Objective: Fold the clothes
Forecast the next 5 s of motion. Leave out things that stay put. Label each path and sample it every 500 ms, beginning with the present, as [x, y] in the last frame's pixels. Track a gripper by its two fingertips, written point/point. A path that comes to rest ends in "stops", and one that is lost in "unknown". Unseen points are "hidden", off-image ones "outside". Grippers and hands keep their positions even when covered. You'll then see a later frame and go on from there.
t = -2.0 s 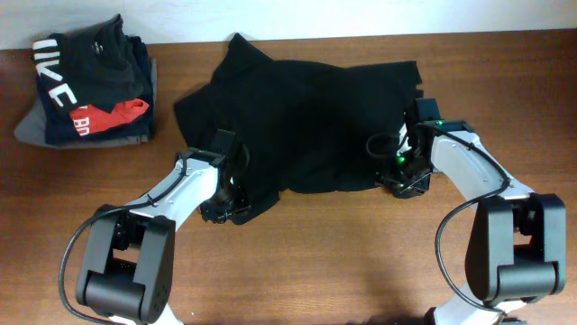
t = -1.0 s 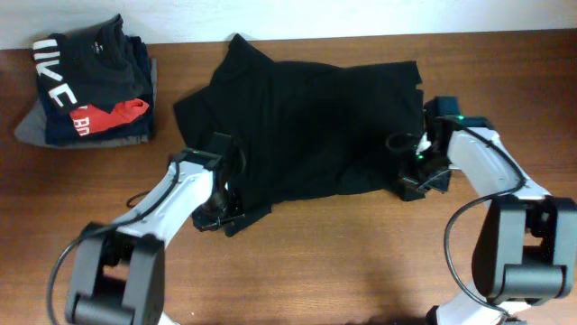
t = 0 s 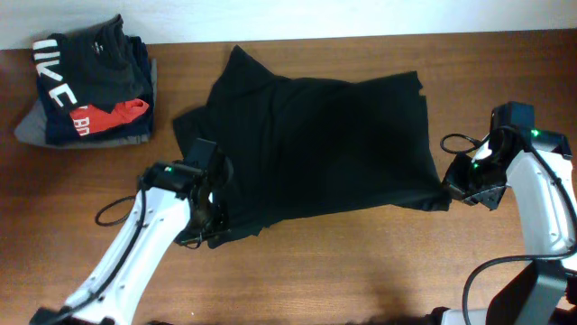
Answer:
robot's left gripper: [209, 232]/[209, 232] [207, 222]/[209, 222] [211, 186]/[213, 186] [206, 174]/[208, 174] [205, 160]/[209, 159] [205, 140]/[211, 138] [205, 146]/[218, 142] [198, 166]/[222, 160] [225, 174]/[229, 173] [222, 178]/[227, 177] [199, 175]/[206, 173]
robot's right gripper: [451, 195]/[451, 195] [458, 179]/[458, 179] [460, 166]/[461, 167] [456, 172]/[457, 172] [444, 168]/[444, 168] [445, 162]/[445, 162] [433, 160]/[446, 166] [427, 162]/[461, 178] [432, 179]/[432, 179] [424, 191]/[425, 191] [426, 193]/[426, 193]

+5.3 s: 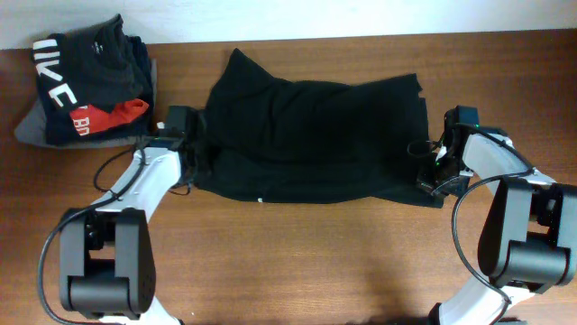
black t-shirt: [308, 139] [308, 139] [310, 139] [310, 139] [303, 136] [298, 137] [293, 138] stops
robot's left gripper: [183, 172]/[189, 170] [192, 158]/[192, 158] [225, 180]/[225, 180] [225, 180]/[225, 180] [204, 170]/[204, 170] [193, 164]/[193, 164] [176, 148]/[176, 148] [165, 148]/[205, 136] [180, 150]/[203, 142] [192, 144]/[194, 144] [205, 136]/[205, 136]
robot's right gripper: [429, 193]/[429, 193] [430, 193]/[430, 193] [429, 193]/[430, 193] [430, 193]/[430, 193] [431, 193]/[431, 193] [434, 192]/[434, 192] [438, 187]/[438, 187] [408, 176]/[432, 185] stops

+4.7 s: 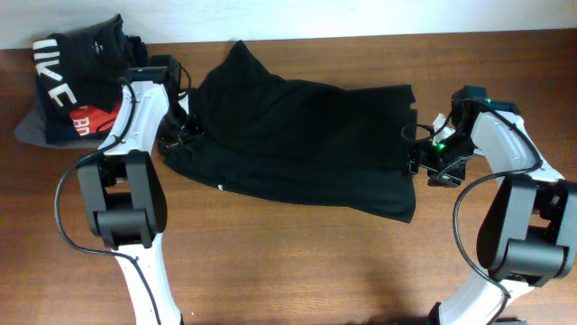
robot's left gripper: [195, 145]/[195, 145] [207, 128]/[207, 128] [197, 122]/[219, 105] [194, 136]/[221, 116] [163, 153]/[190, 132] [151, 162]/[178, 144] [142, 174]/[171, 159] stops
robot's right gripper: [404, 175]/[428, 184] [404, 175]/[428, 184] [404, 175]/[428, 185] [401, 174]/[419, 181] [336, 167]/[355, 168] [303, 160]/[323, 157] [243, 150]/[270, 135] [235, 157]/[261, 141] [221, 178]/[242, 158] stops

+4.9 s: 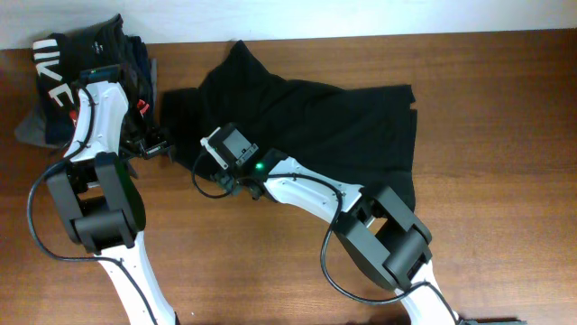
robot's right gripper: [219, 175]/[237, 157] [224, 175]/[236, 163] [231, 159]/[241, 150] [225, 167]/[239, 155] [227, 169]/[236, 161] [233, 161]/[233, 160] [232, 156]/[234, 155] [234, 148]/[236, 147] [235, 148]/[239, 145] [242, 142]/[247, 139] [239, 142]/[245, 137]

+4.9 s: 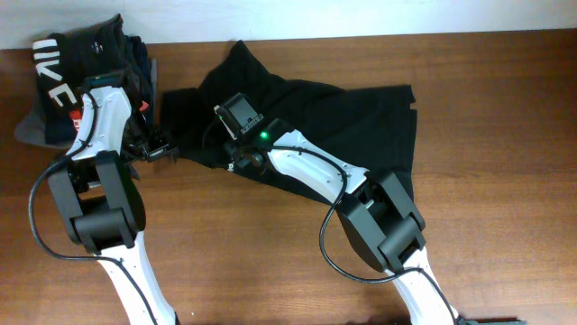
robot's left gripper: [139, 176]/[172, 160] [139, 176]/[172, 160] [140, 176]/[172, 160] [139, 176]/[172, 160] [139, 176]/[172, 160] [139, 176]/[172, 159] [139, 176]/[172, 159] [139, 176]/[172, 159] [139, 176]/[172, 159] [140, 176]/[171, 160] [141, 152]/[162, 142]
robot's right gripper: [238, 142]/[245, 137] [242, 139]/[249, 133] [244, 133]/[244, 133] [245, 136]/[258, 129] [237, 145]/[249, 137] [233, 149]/[245, 141] [235, 148]/[243, 143] [244, 139]/[245, 139] [265, 123]/[265, 123] [271, 130]/[304, 113] [281, 103]/[324, 91]

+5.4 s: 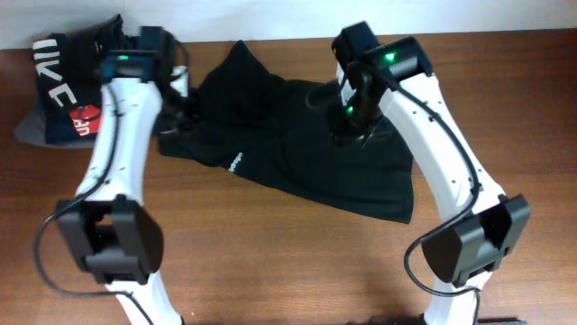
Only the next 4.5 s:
robot's left gripper: [190, 127]/[195, 126] [217, 146]/[219, 146] [213, 152]/[215, 152] [193, 159]/[196, 159] [184, 162]/[184, 162] [194, 124]/[194, 124] [200, 135]/[200, 135] [190, 144]/[190, 144] [179, 167]/[179, 167] [189, 187]/[189, 187]
robot's right gripper: [335, 142]/[358, 139] [346, 185]/[346, 185] [369, 210]/[369, 210] [381, 213]/[381, 213] [380, 213]/[381, 213] [380, 211]/[381, 211] [380, 211]/[381, 211] [385, 210]/[385, 210] [396, 203]/[396, 204] [415, 199]/[415, 199]

